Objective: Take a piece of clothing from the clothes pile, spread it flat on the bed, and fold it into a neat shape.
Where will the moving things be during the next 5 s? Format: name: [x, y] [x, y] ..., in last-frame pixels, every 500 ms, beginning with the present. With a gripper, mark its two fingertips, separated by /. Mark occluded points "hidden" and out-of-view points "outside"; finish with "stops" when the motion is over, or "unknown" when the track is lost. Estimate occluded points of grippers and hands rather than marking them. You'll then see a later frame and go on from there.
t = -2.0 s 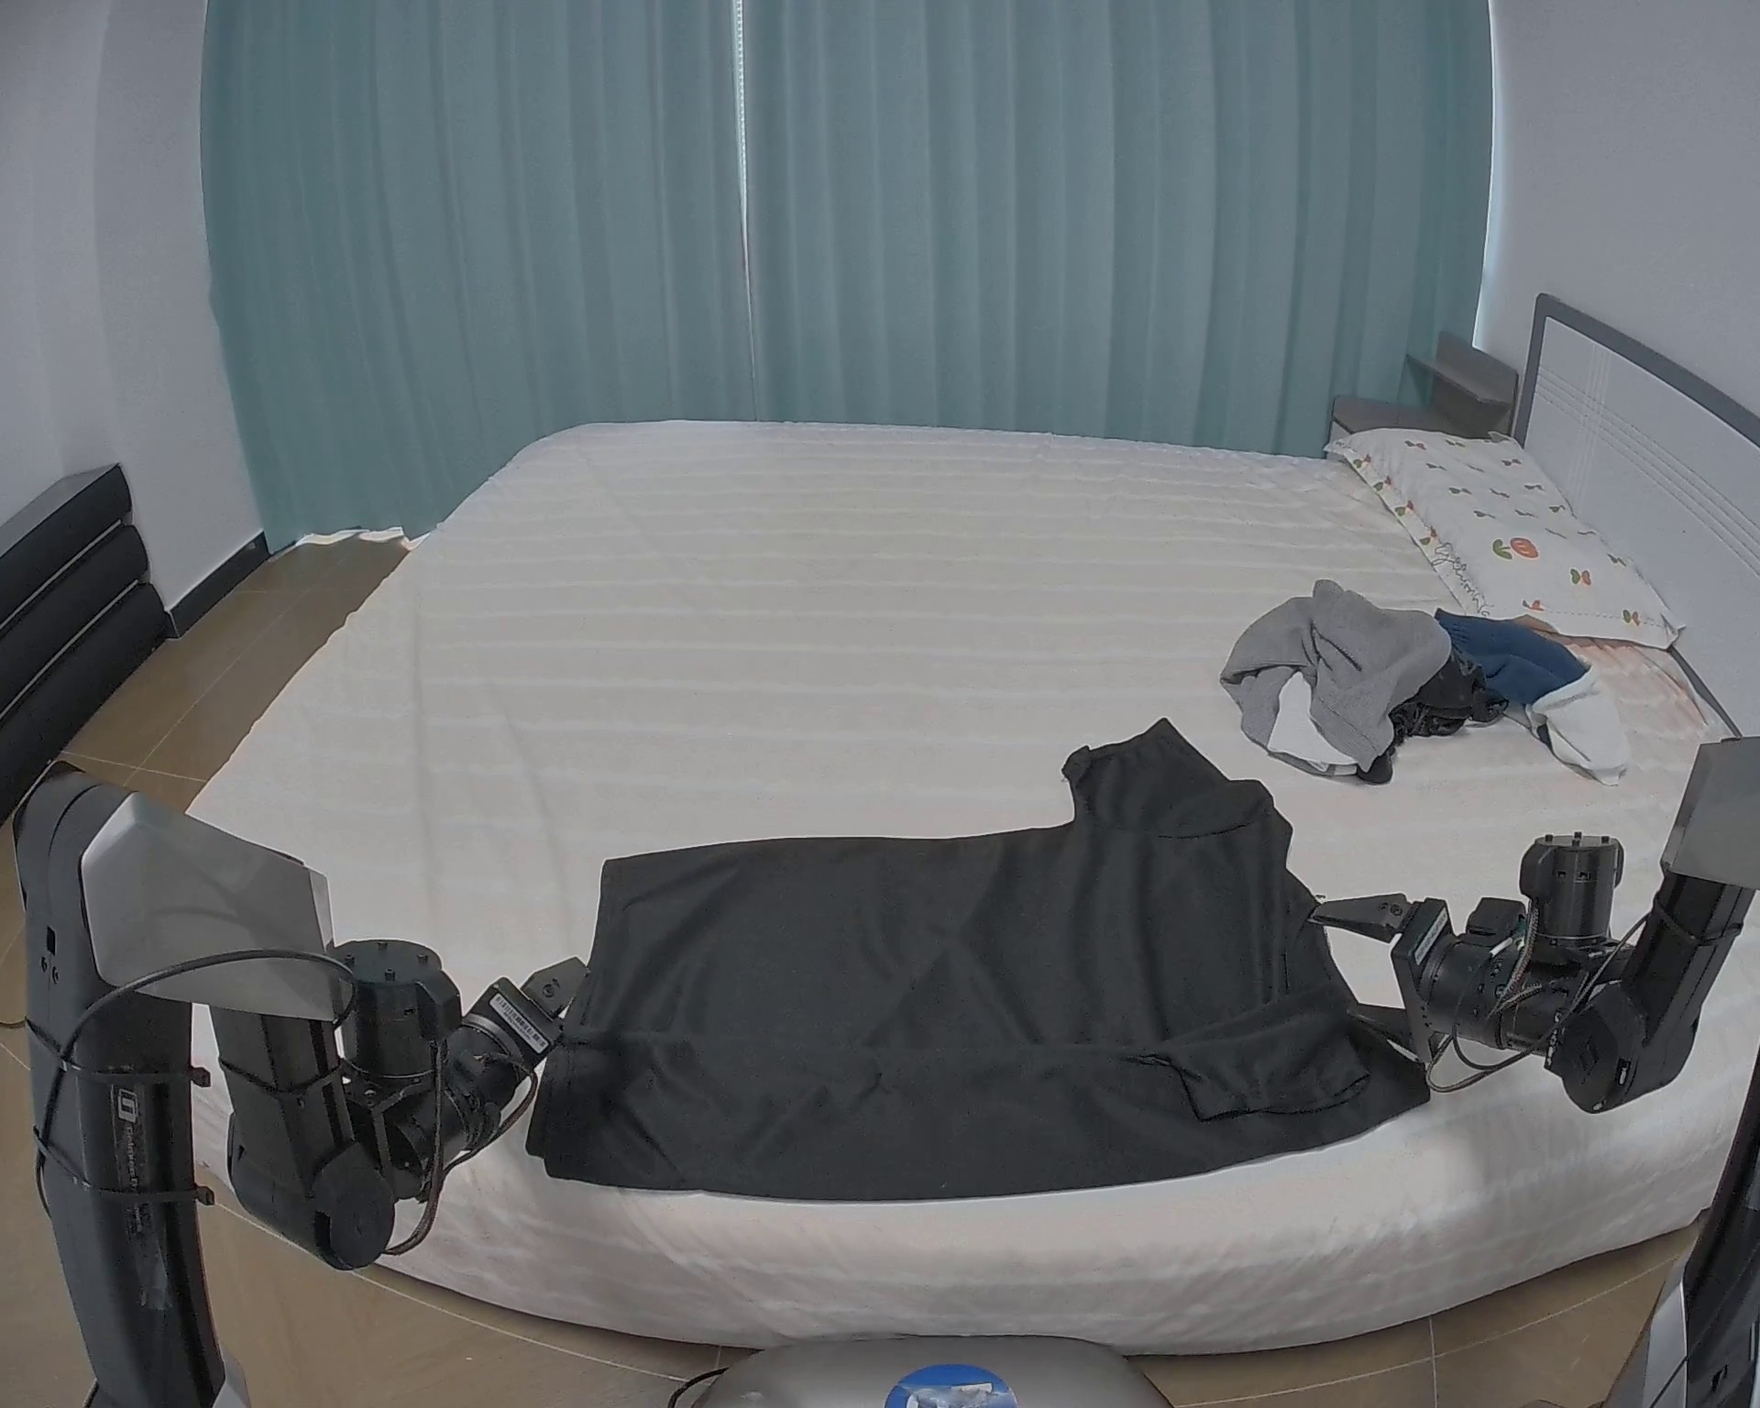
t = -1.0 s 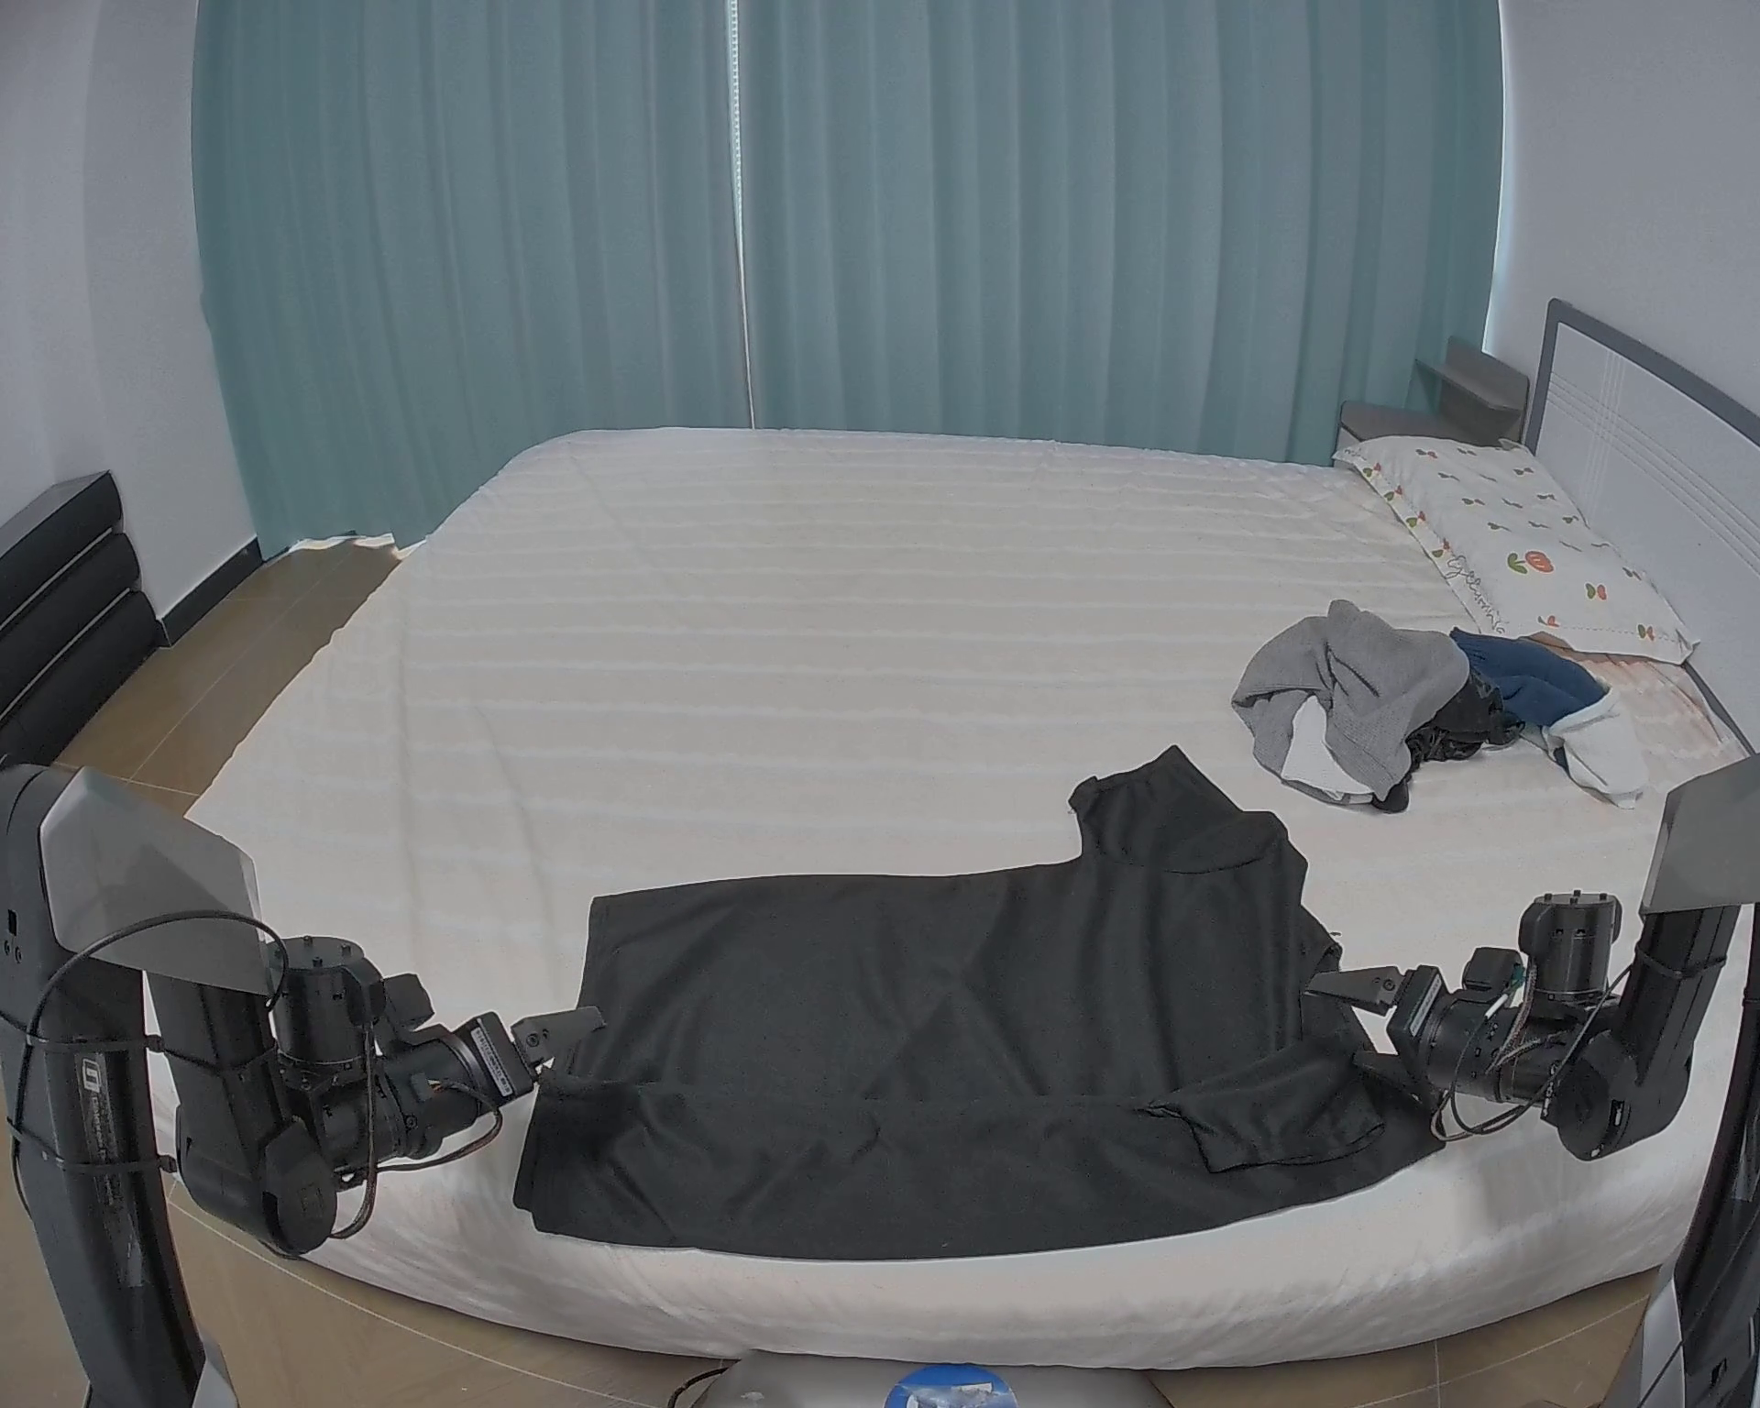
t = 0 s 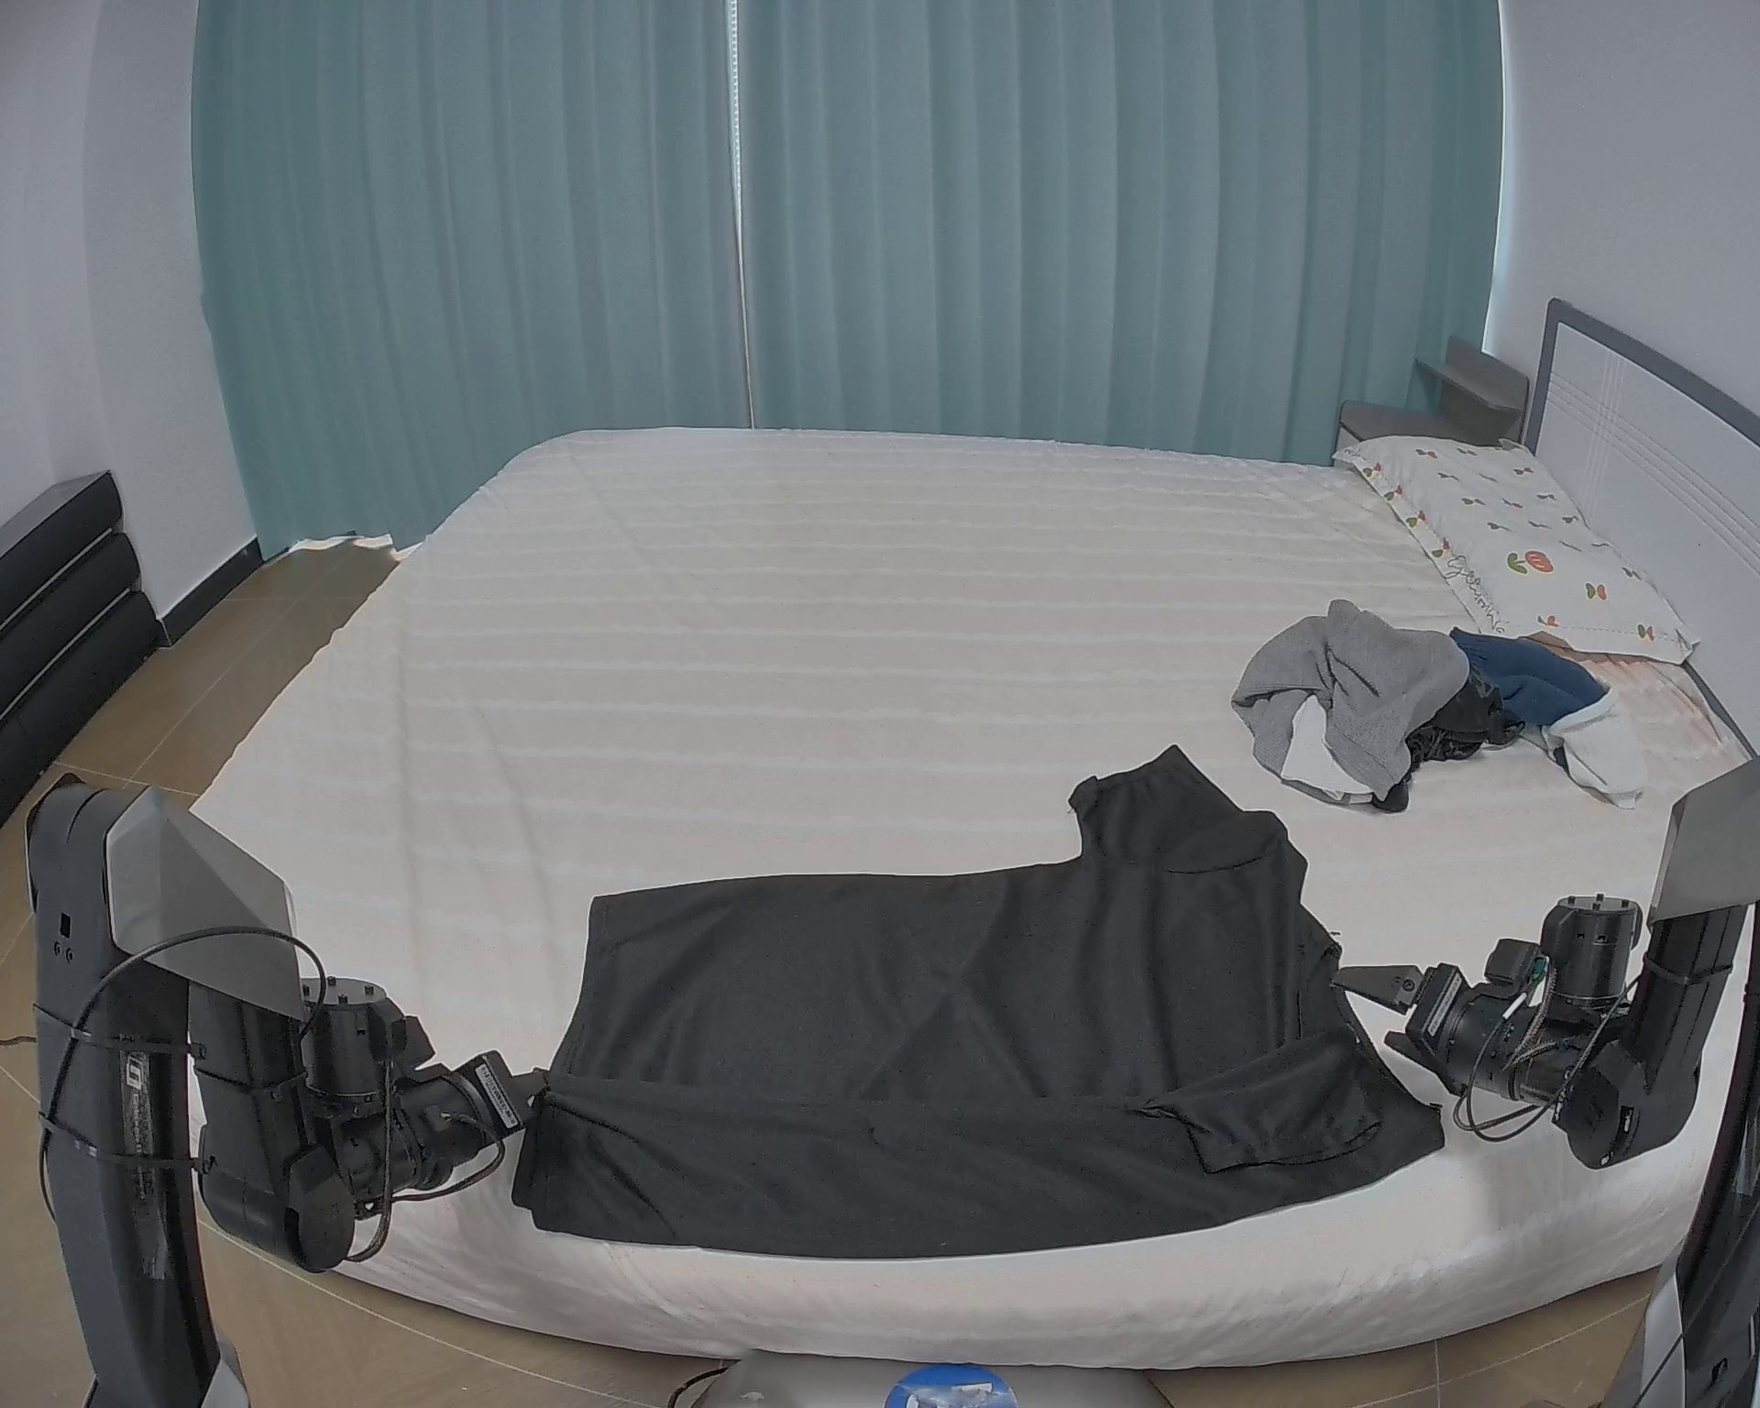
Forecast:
black T-shirt: [985, 1048] [985, 1048] [985, 1048] [985, 1048] [985, 1043] [985, 1039] [985, 1037] [985, 1037] [980, 1038] [961, 1040] [949, 1068]
robot's left gripper: [534, 1083]/[538, 1081] [533, 1071]/[537, 1069] [534, 1074]/[539, 1071] [534, 1074]/[538, 1071] [531, 1072]/[535, 1069] [531, 1068]/[535, 1065] [540, 1069]/[544, 1066] [512, 1093]/[582, 1045] [511, 1097]/[585, 1037] [513, 1098]/[588, 1038] [486, 1067]/[557, 999]
robot's right gripper: [1345, 966]/[1394, 1026] [1338, 973]/[1389, 1027] [1294, 983]/[1350, 1025] [1315, 1014]/[1352, 1040] [1360, 995]/[1363, 998] [1368, 979]/[1371, 982] [1372, 976]/[1375, 979] [1338, 968]/[1385, 1016] [1349, 945]/[1386, 1013] stops

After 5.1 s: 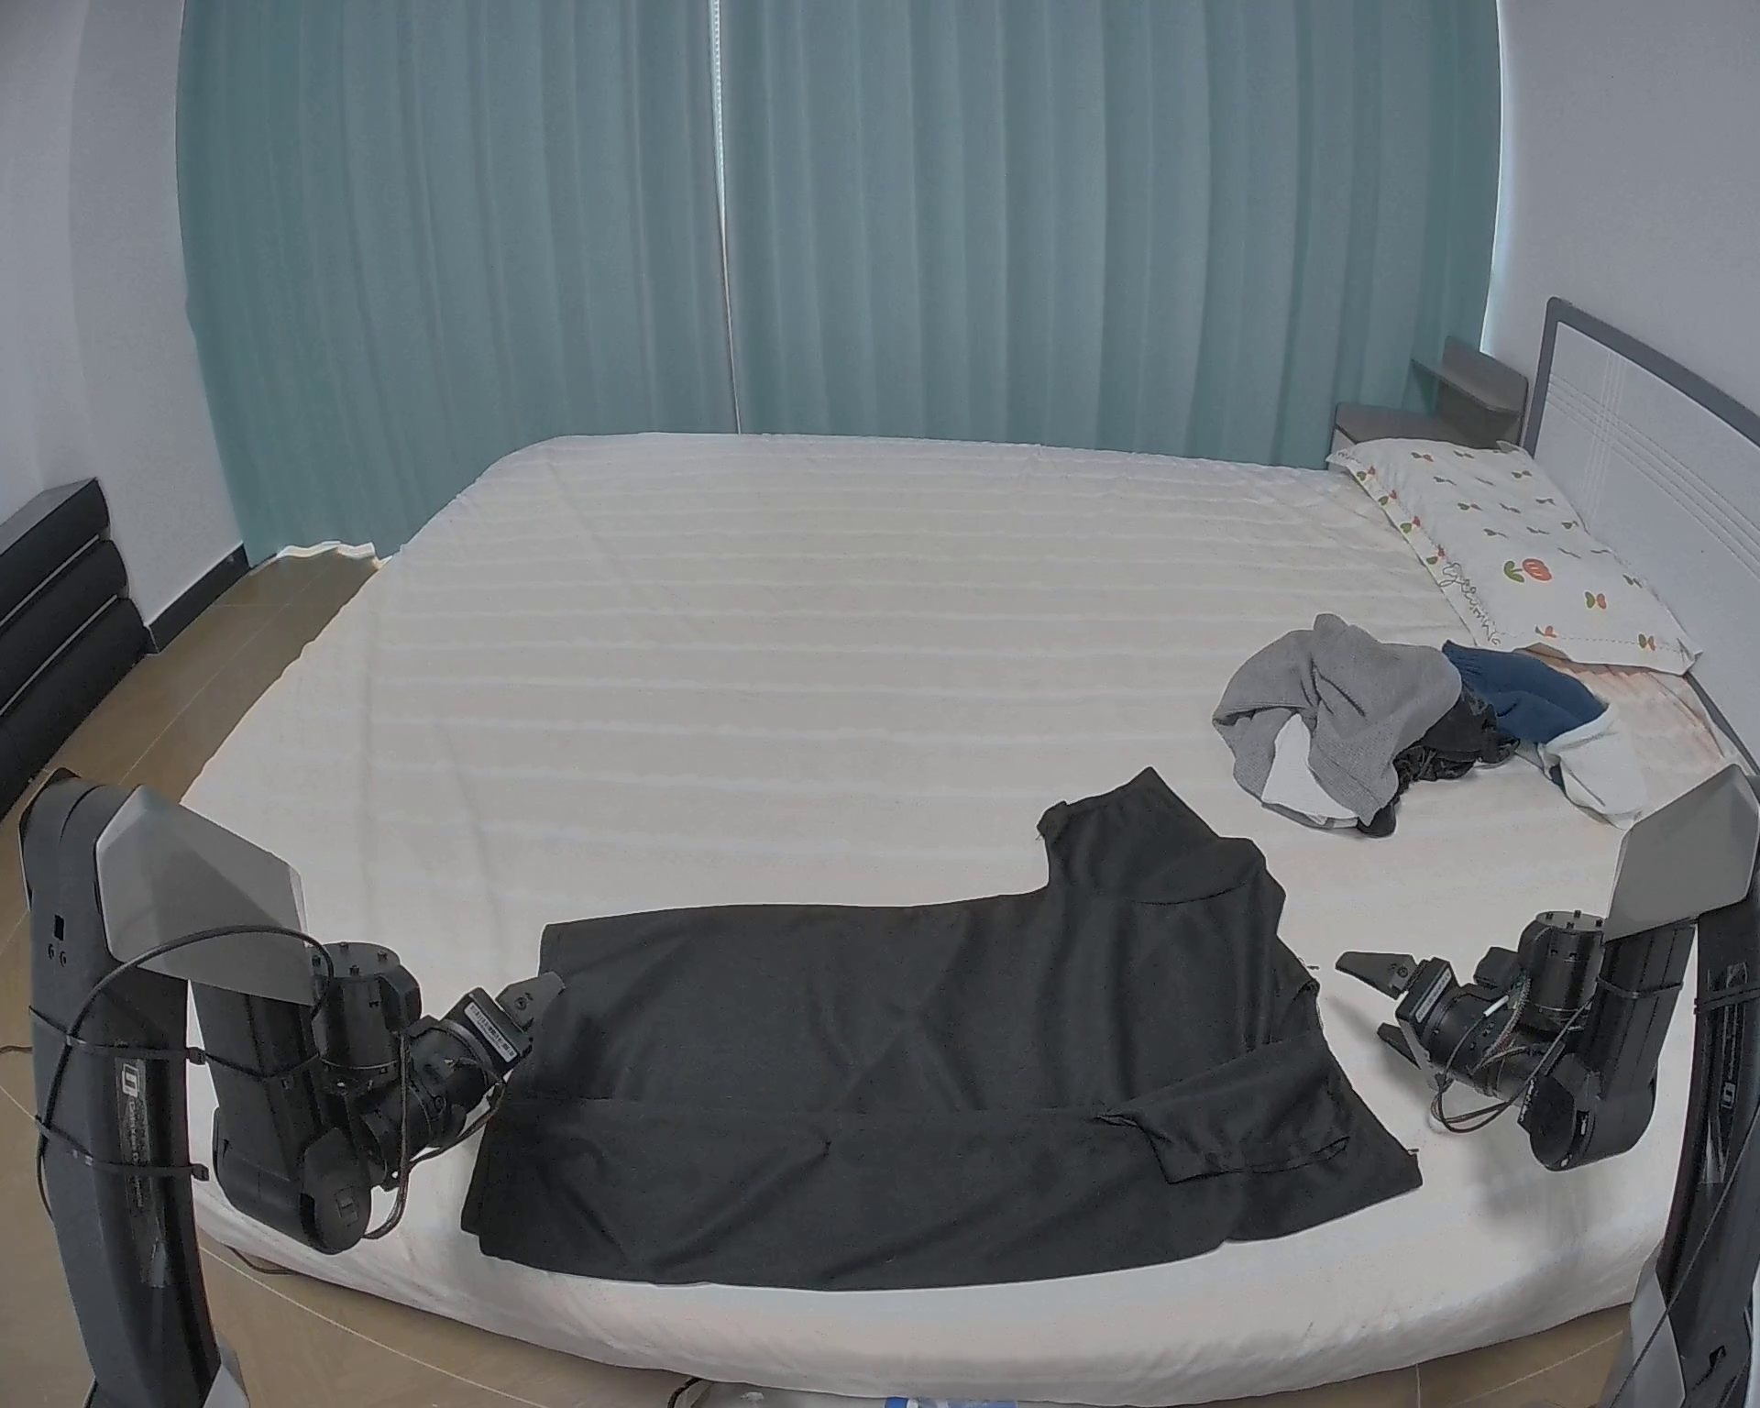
robot's left gripper: [483, 1054]/[555, 986] [484, 959]/[555, 890] [522, 922]/[595, 858] [536, 938]/[598, 886] [547, 896]/[551, 892] [538, 902]/[541, 898] [536, 909]/[539, 905] [536, 910]/[540, 906] [536, 907]/[539, 904] [528, 900]/[531, 896] [502, 870]/[505, 866]
robot's right gripper: [1347, 951]/[1385, 1019] [1345, 952]/[1383, 1020] [1343, 955]/[1382, 1024] [1342, 959]/[1380, 1027] [1342, 953]/[1382, 1020] [1305, 859]/[1354, 925] [1226, 775]/[1279, 838] [1217, 787]/[1269, 848] [1246, 828]/[1255, 838] [1278, 820]/[1281, 823] [1301, 782]/[1302, 785]

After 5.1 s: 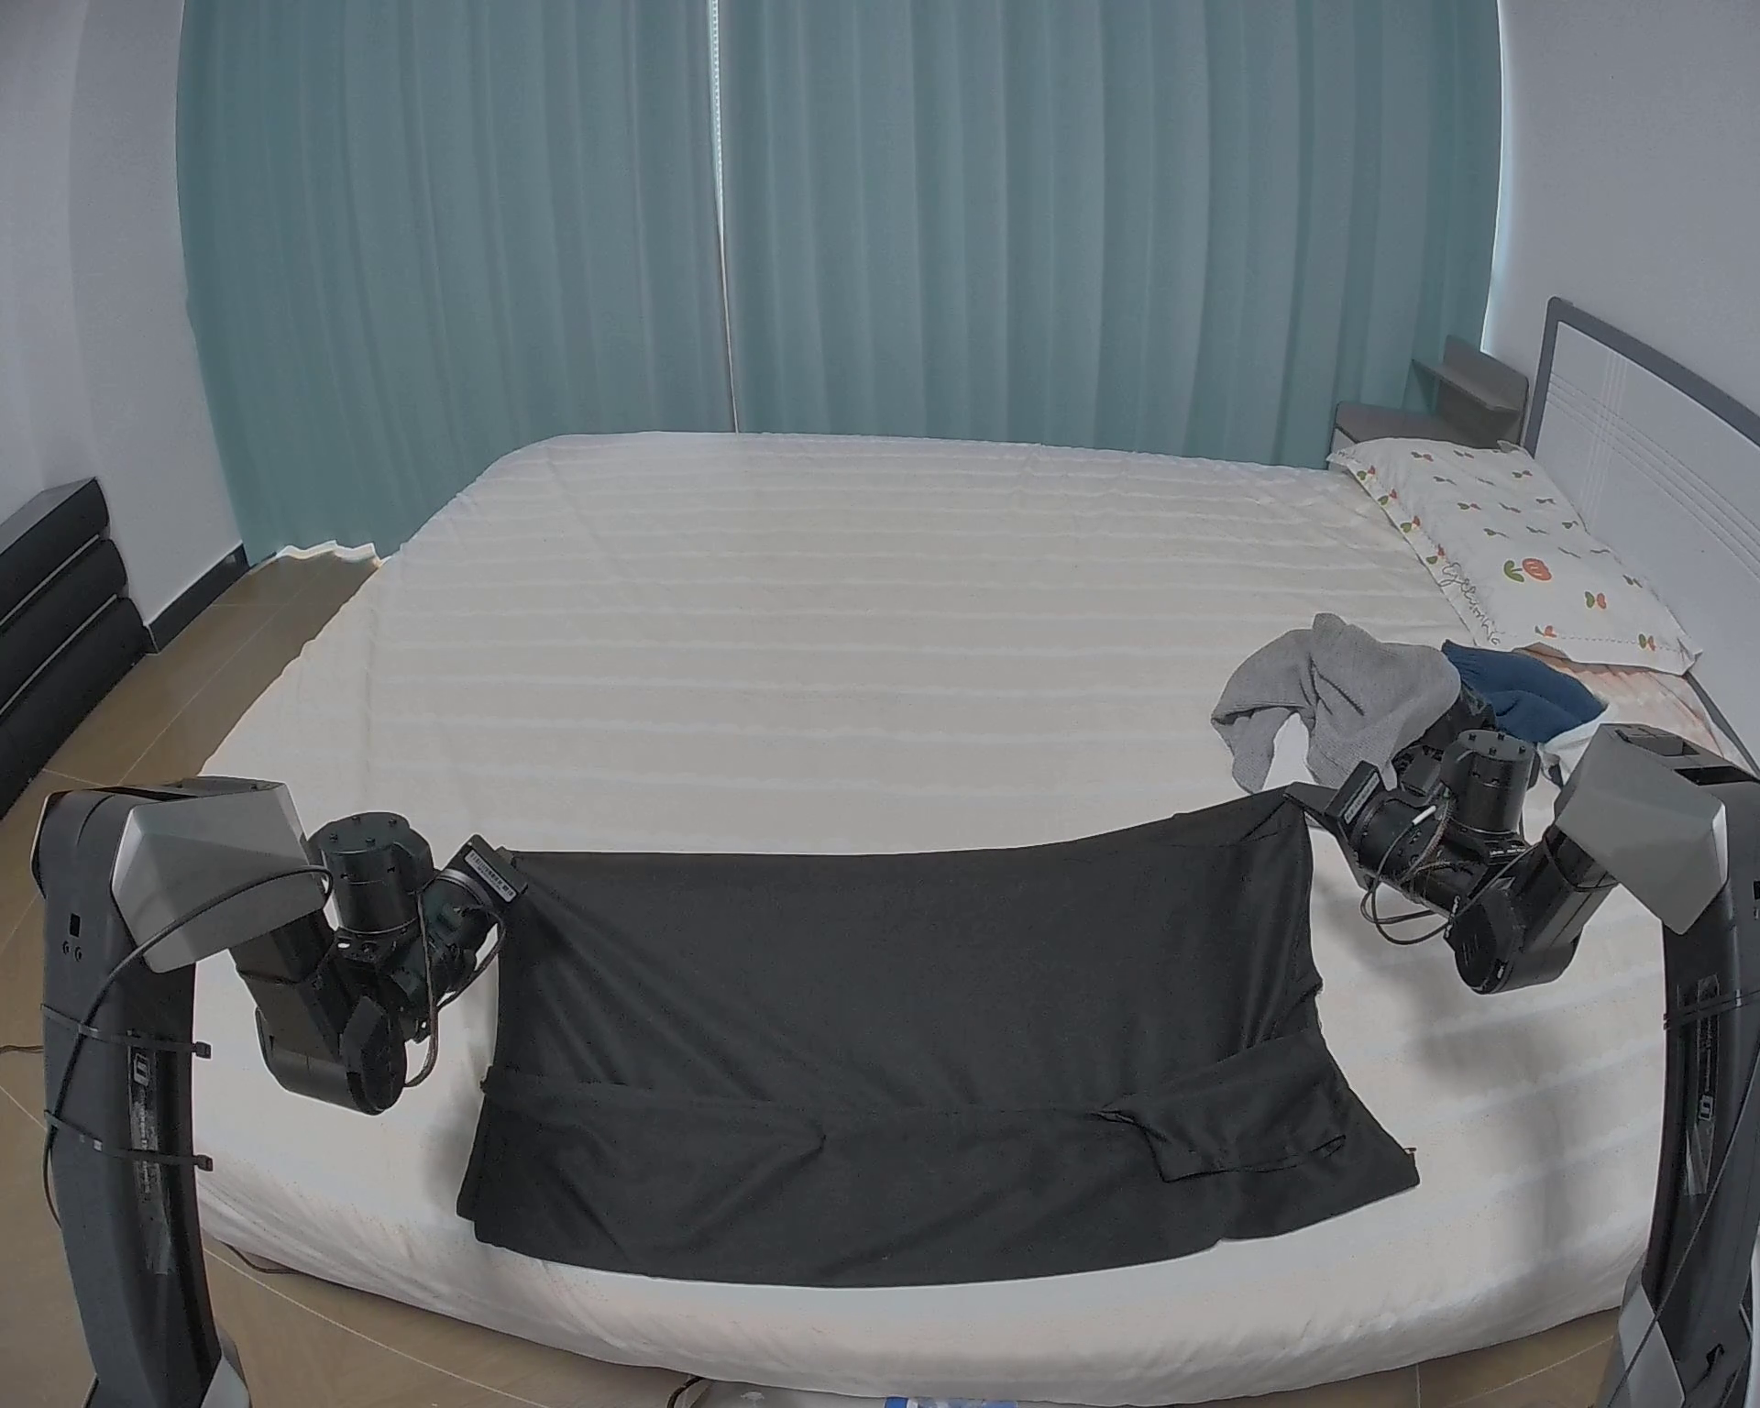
black T-shirt: [929, 1048] [929, 1050] [930, 1063] [932, 1086] [932, 1108] stops
robot's left gripper: [498, 861]/[501, 857] [488, 865]/[491, 861] [484, 877]/[488, 873] [486, 916]/[490, 913] [489, 985]/[494, 985] [490, 1040]/[495, 1041] [473, 1051]/[523, 1058] [450, 1029]/[548, 1029] [490, 1022]/[568, 973] [503, 997]/[574, 931] [526, 979]/[530, 975]
robot's right gripper: [1300, 779]/[1303, 783] [1289, 770]/[1291, 773] [1301, 805]/[1303, 809] [1315, 883]/[1318, 885] [1325, 976]/[1329, 976] [1339, 1019]/[1343, 1018] [1340, 1026]/[1344, 1026] [1311, 982]/[1383, 987] [1312, 892]/[1373, 942] [1299, 877]/[1351, 942] [1292, 886]/[1345, 950]

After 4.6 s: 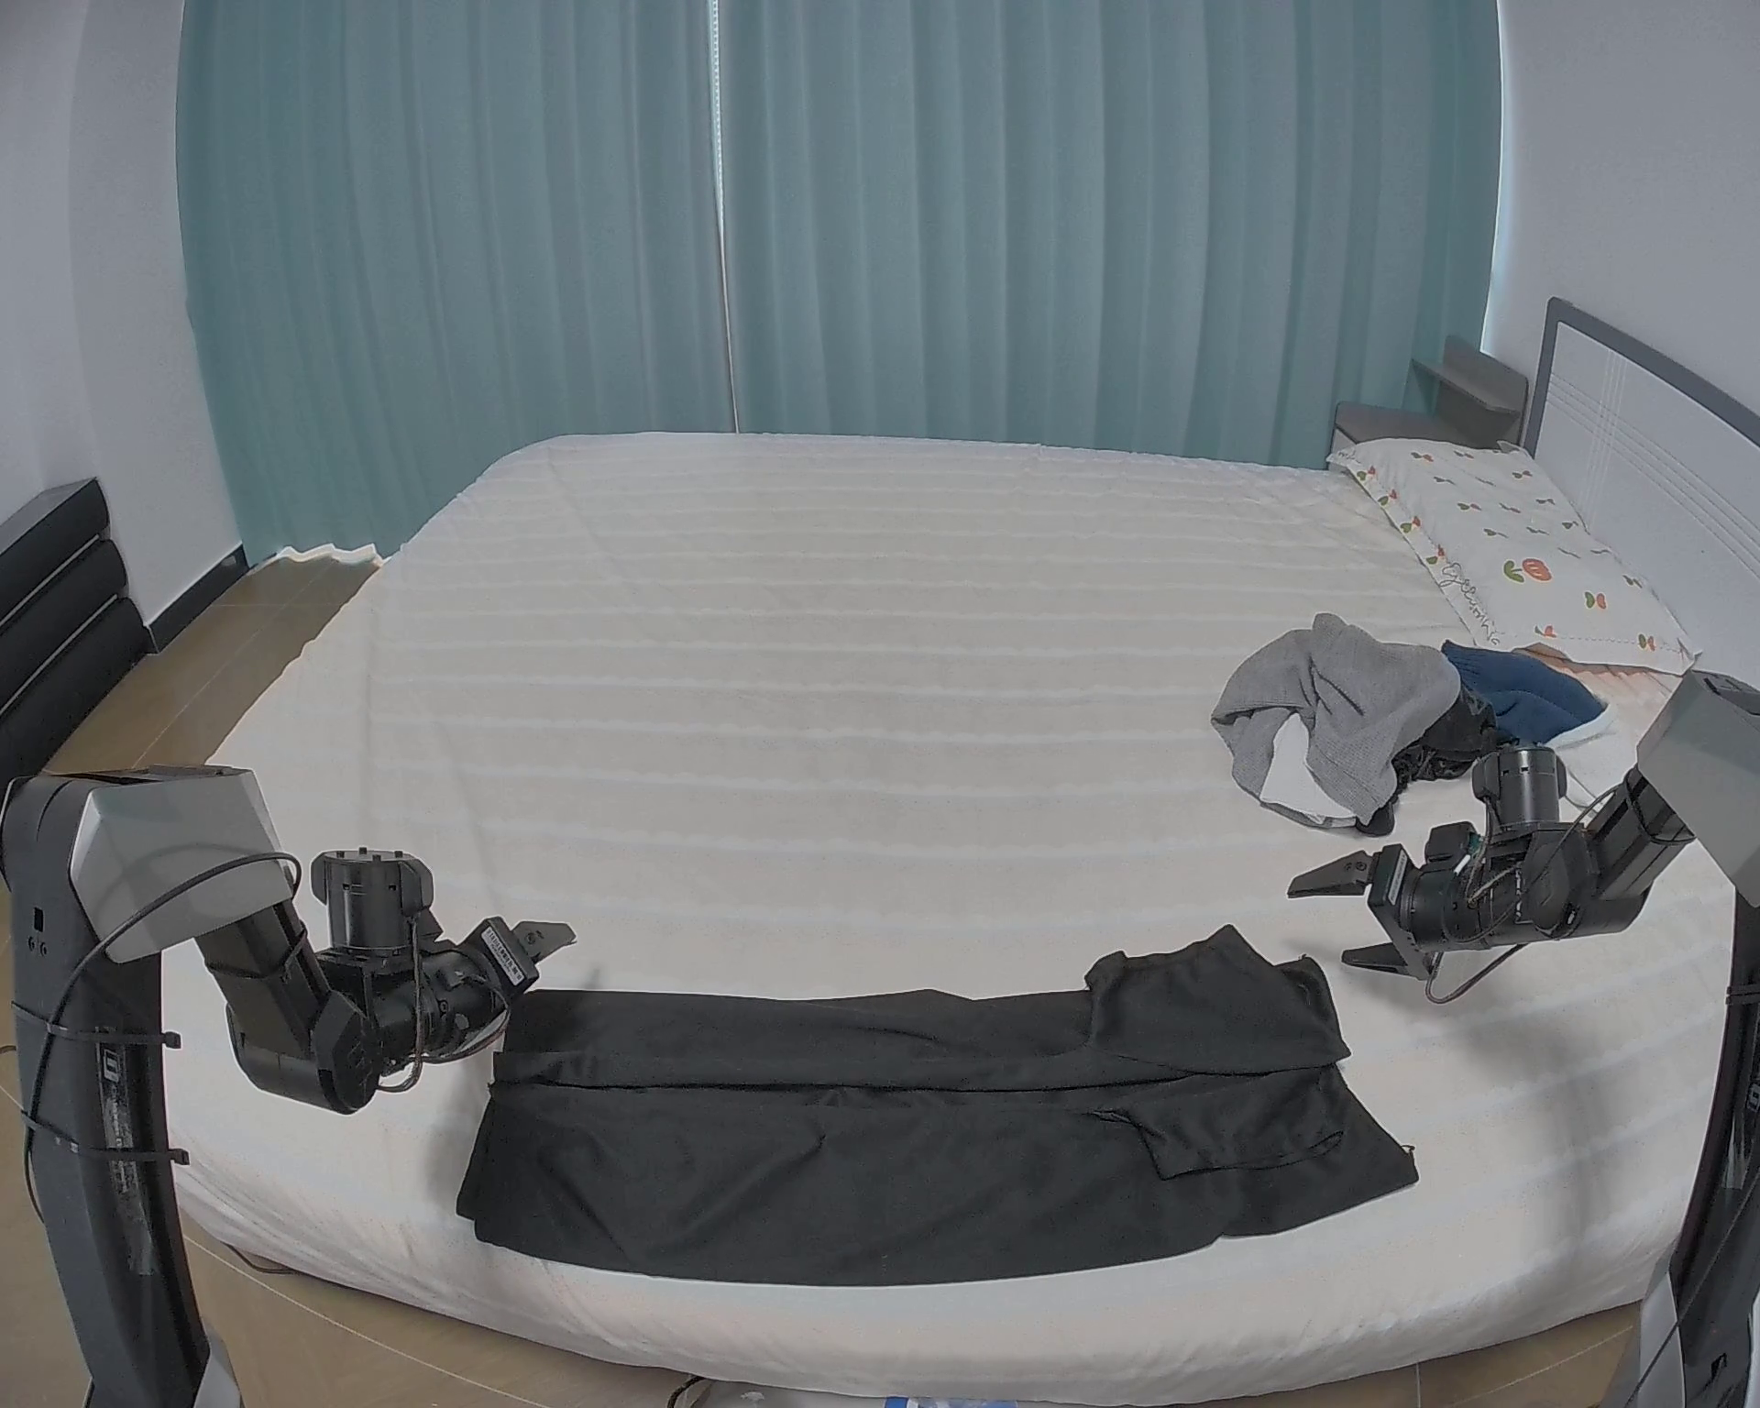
robot's left gripper: [506, 996]/[571, 937] [521, 973]/[525, 970] [499, 956]/[502, 952] [488, 951]/[492, 947] [477, 942]/[481, 938] [495, 957]/[499, 953] [500, 968]/[504, 964] stops
robot's right gripper: [1297, 879]/[1349, 945] [1288, 888]/[1341, 952] [1265, 910]/[1316, 965] [1290, 927]/[1293, 931] [1302, 905]/[1305, 908] [1237, 906]/[1295, 959] [1264, 839]/[1325, 891] [1228, 895]/[1297, 938] [1212, 941]/[1283, 978] [1247, 989]/[1264, 995] [1302, 1008]/[1307, 1008]

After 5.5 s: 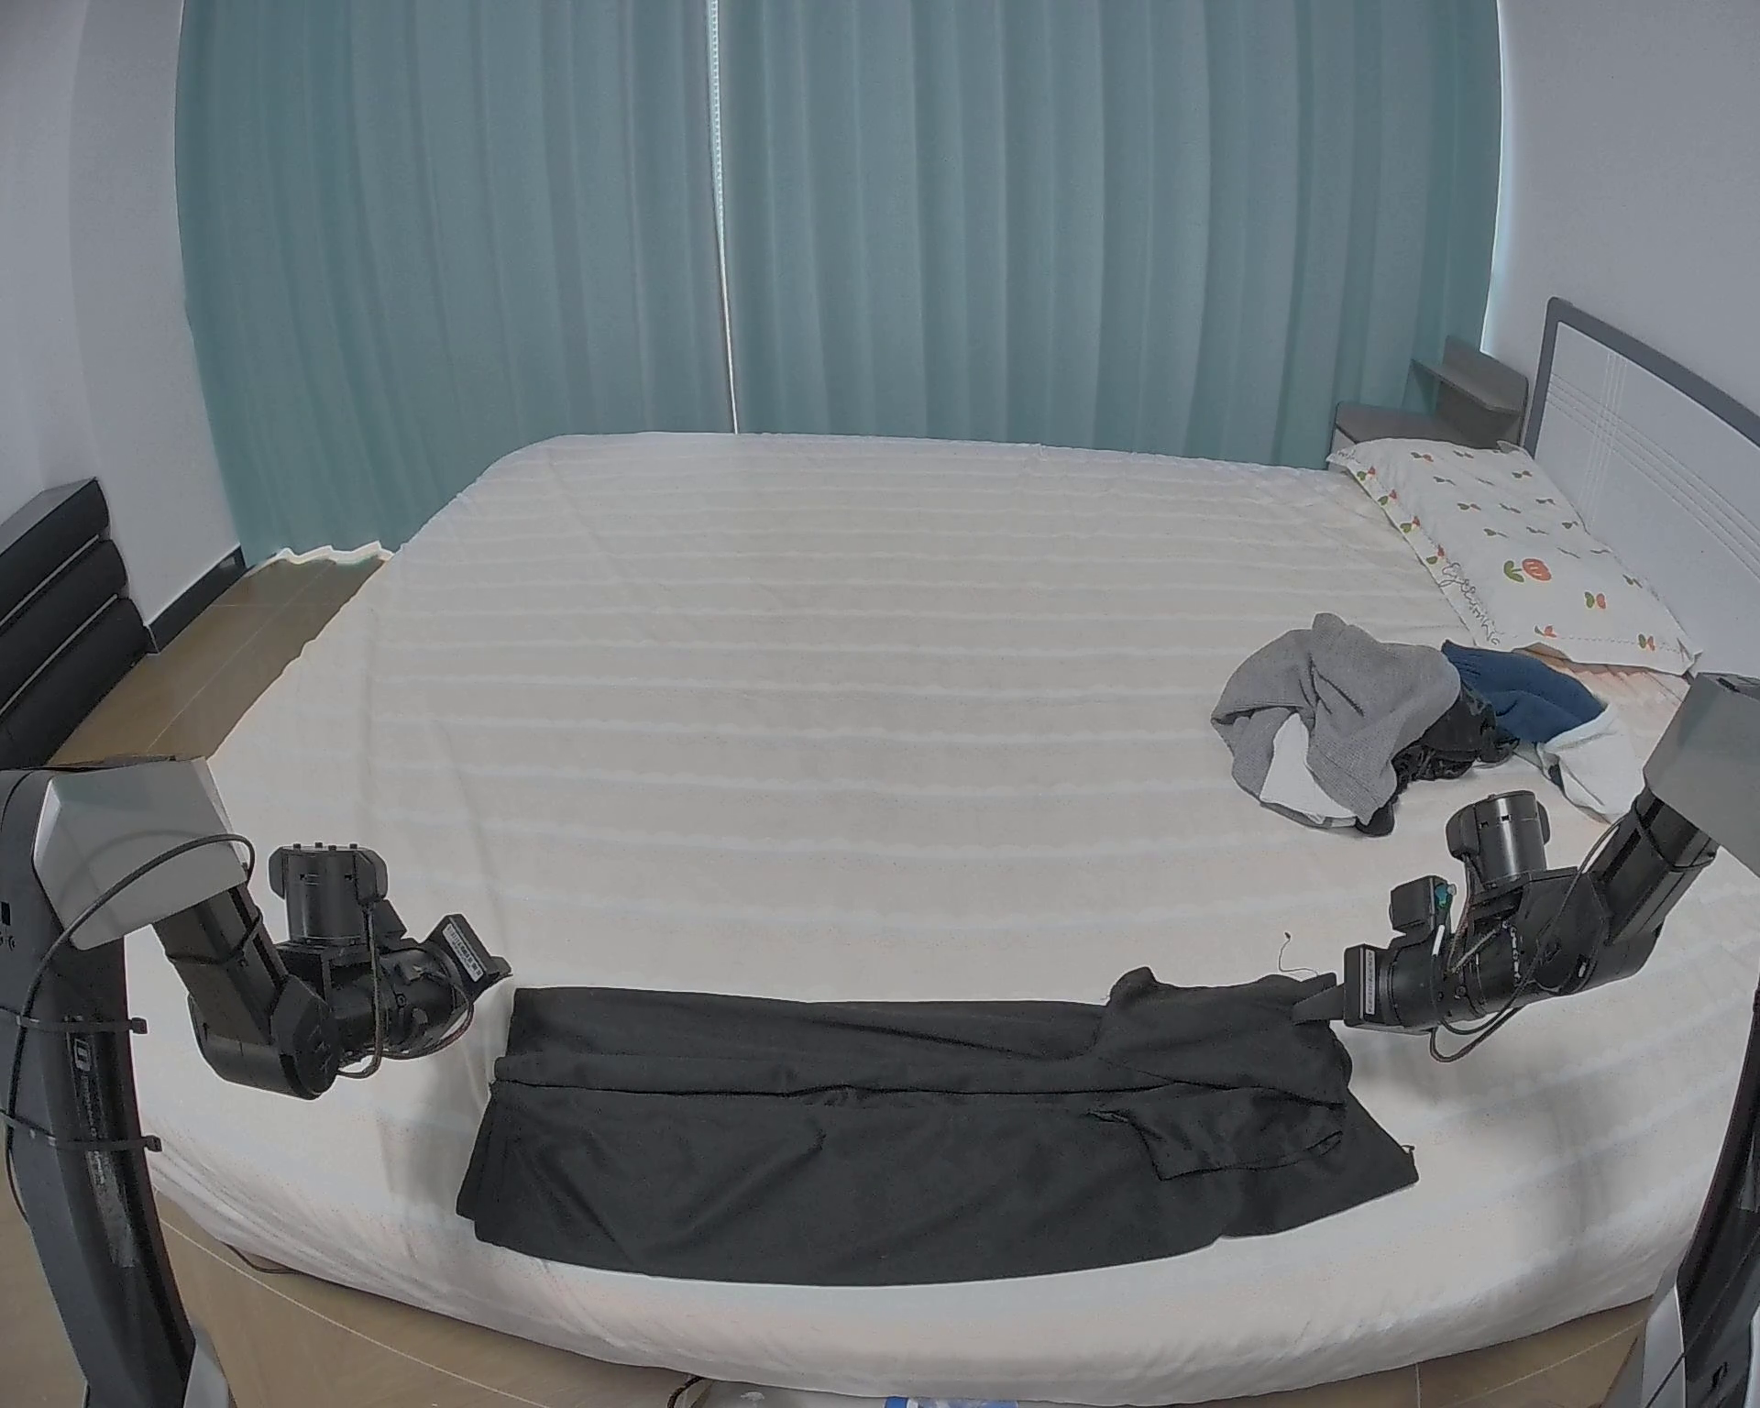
black T-shirt: [929, 1125] [929, 1125] [929, 1125] [929, 1125] [929, 1125] [927, 1119] [921, 1112] [921, 1112] [920, 1109] [919, 1106] [917, 1088]
robot's left gripper: [502, 972]/[506, 968] [507, 972]/[511, 968] [524, 968]/[528, 965] [490, 1012]/[566, 951] [521, 994]/[540, 980] [508, 976]/[512, 972] [498, 969]/[502, 965] [475, 996]/[534, 948] [447, 1000]/[512, 920] [461, 1106]/[505, 1004] [467, 1135]/[515, 1035]
robot's right gripper: [1301, 1001]/[1305, 1002] [1265, 973]/[1340, 989] [1279, 916]/[1348, 959] [1279, 929]/[1346, 973] [1259, 939]/[1321, 985] [1284, 944]/[1290, 949] [1286, 900]/[1290, 904] [1259, 865]/[1318, 926] [1256, 876]/[1314, 962] [1215, 1008]/[1277, 1094] [1202, 1018]/[1263, 1099]

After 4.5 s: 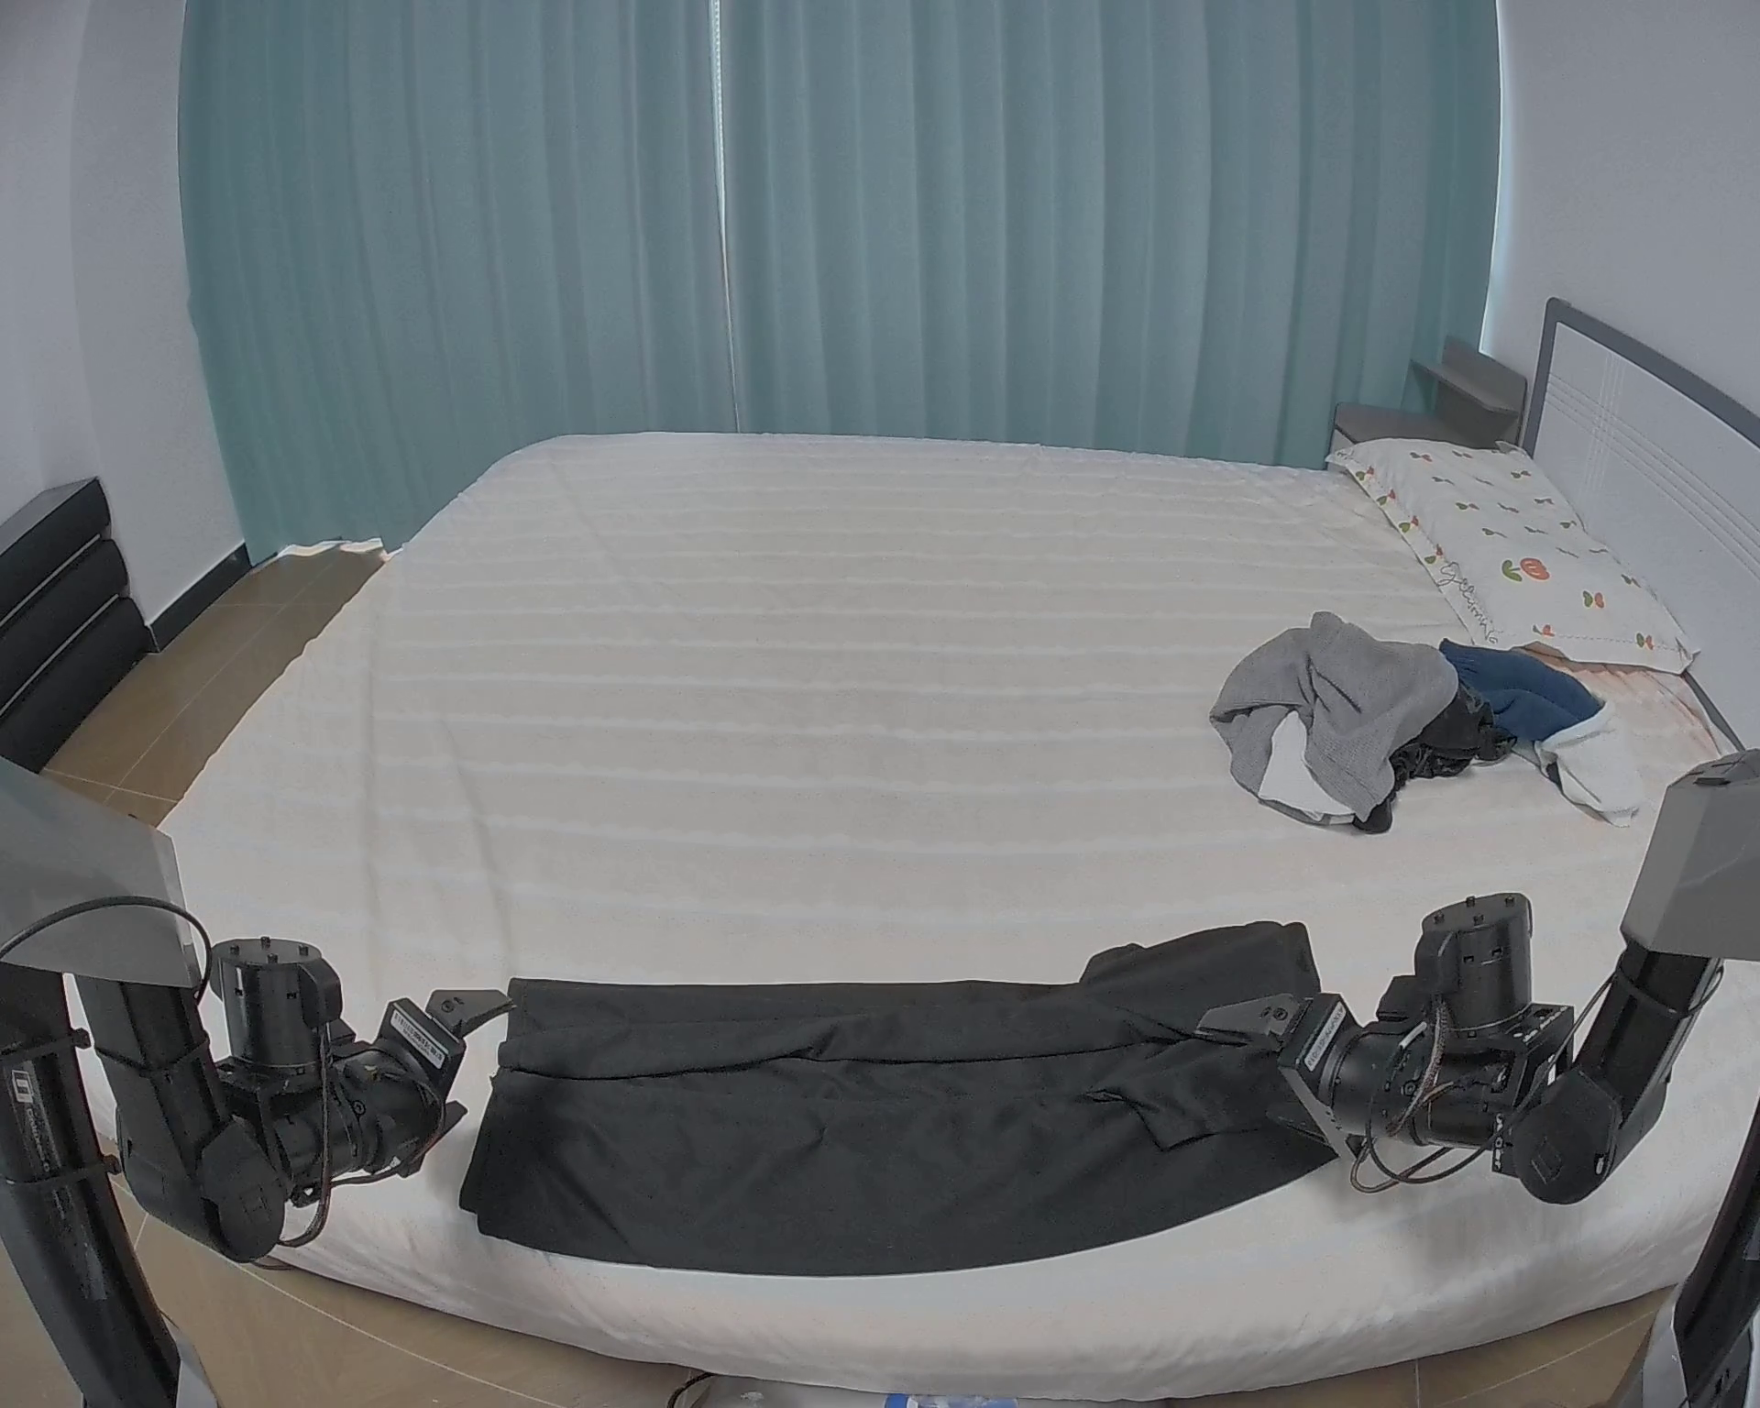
black T-shirt: [919, 1106] [917, 1088] [915, 1071] [913, 1053] stops
robot's left gripper: [461, 1106]/[505, 1004] [467, 1135]/[515, 1035] [470, 1123]/[518, 1026] [479, 1148]/[534, 1057] [480, 1152]/[535, 1062] [480, 1153]/[535, 1062] [478, 1150]/[532, 1059] [459, 1082]/[509, 988] [485, 1004]/[549, 926] [513, 1004]/[547, 966] [502, 987]/[506, 983]
robot's right gripper: [1215, 1008]/[1277, 1094] [1202, 1018]/[1263, 1099] [1191, 1005]/[1251, 1085] [1190, 987]/[1245, 1063] [1222, 1038]/[1225, 1043] [1234, 1076]/[1237, 1080] [1214, 1088]/[1250, 1125] [1280, 961]/[1323, 1050] [1278, 985]/[1316, 1076] [1263, 1007]/[1304, 1095] [1263, 1002]/[1305, 1090]

